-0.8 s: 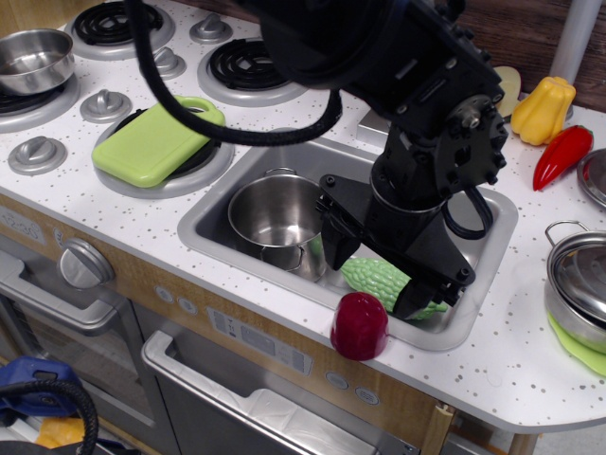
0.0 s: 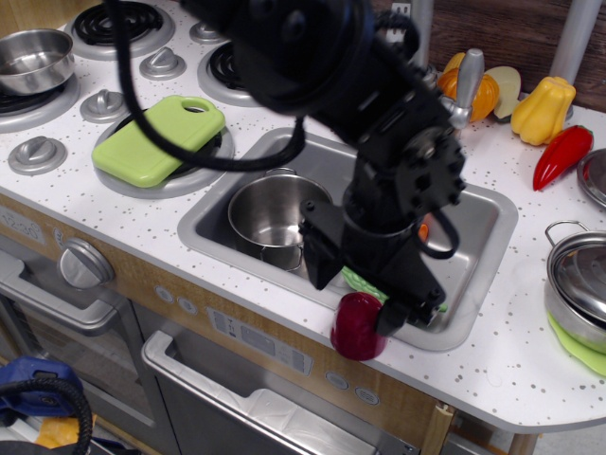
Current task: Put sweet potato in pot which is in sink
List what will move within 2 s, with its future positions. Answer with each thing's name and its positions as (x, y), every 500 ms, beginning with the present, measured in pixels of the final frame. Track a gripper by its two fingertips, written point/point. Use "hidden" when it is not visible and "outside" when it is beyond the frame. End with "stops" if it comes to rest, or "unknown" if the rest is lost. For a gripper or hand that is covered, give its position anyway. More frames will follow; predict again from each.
dark red toy sweet potato: (360, 326) (358, 323) (357, 320) (323, 265) (293, 207)
black robot gripper: (318, 287)/(383, 333) (319, 306)/(378, 347) (320, 324)/(374, 362) (291, 266)/(337, 312) (274, 208)/(302, 251)

